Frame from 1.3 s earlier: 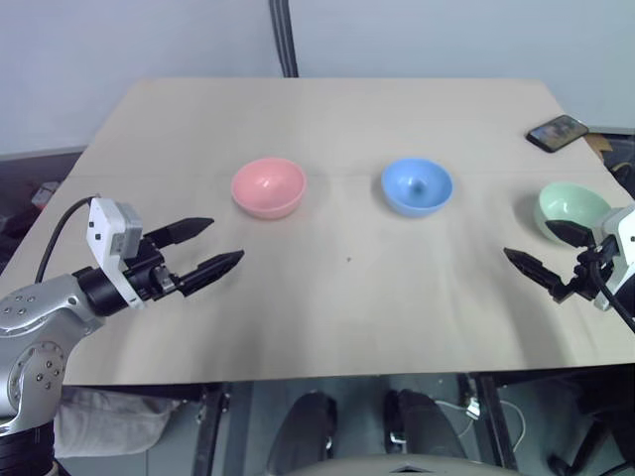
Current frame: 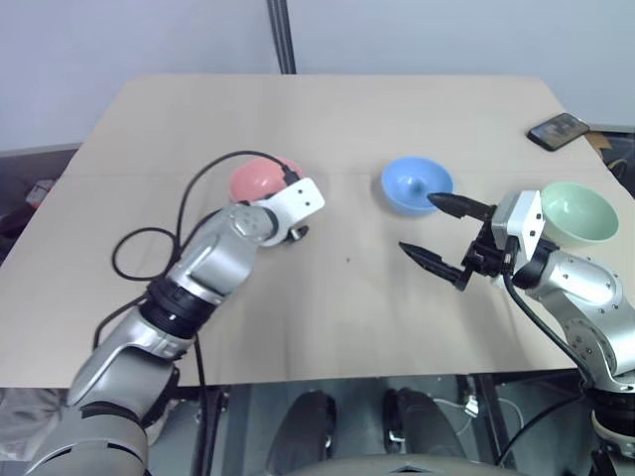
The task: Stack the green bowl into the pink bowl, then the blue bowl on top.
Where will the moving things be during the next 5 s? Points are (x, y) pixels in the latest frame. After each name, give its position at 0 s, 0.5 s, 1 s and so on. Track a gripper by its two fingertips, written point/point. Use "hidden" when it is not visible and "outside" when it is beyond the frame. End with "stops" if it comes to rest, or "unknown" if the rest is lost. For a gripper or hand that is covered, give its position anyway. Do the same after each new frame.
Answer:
pink bowl: (268, 187) (318, 209) (361, 231) (373, 238) (373, 238) (373, 238) (373, 238) (373, 238) (373, 238) (384, 237) (379, 238)
green bowl: (574, 213) (574, 213) (574, 213) (574, 213) (574, 213) (569, 208) (573, 206) (517, 197) (462, 188) (415, 216) (383, 236)
left gripper: (264, 197)/(282, 218) (322, 224)/(334, 244) (365, 240)/(373, 278) (337, 225)/(351, 269) (290, 228)/(299, 279) (286, 228)/(295, 280) (292, 222)/(302, 272) (285, 216)/(300, 262) (278, 211)/(297, 252) (278, 219)/(296, 260) (283, 225)/(297, 269)
right gripper: (427, 196)/(399, 242) (456, 207)/(422, 246) (478, 214)/(439, 249) (510, 195)/(467, 221) (546, 184)/(506, 197) (542, 196)/(527, 206) (541, 192)/(526, 194) (496, 200)/(479, 207) (451, 208)/(432, 219) (400, 225)/(385, 251) (423, 187)/(397, 212)

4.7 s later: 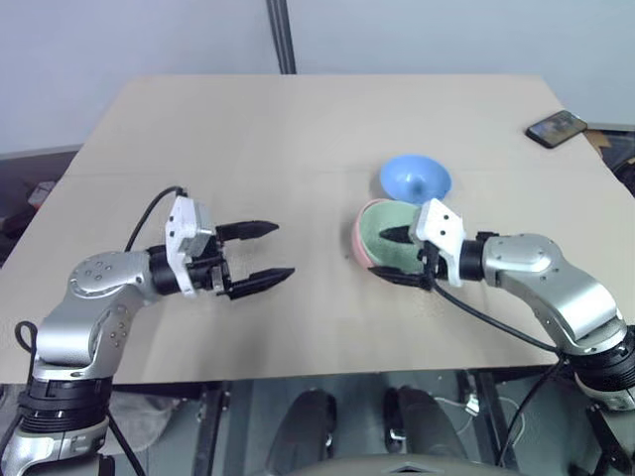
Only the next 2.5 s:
pink bowl: (392, 236) (370, 240) stops
green bowl: (399, 237) (372, 235) stops
blue bowl: (416, 185) (416, 185) (418, 182) (421, 178) (368, 220) (365, 228)
right gripper: (378, 234)/(367, 269) (452, 156)/(418, 175) (451, 164)/(430, 171) (449, 163)/(446, 166) (392, 184)/(387, 189) (431, 161)/(398, 190)

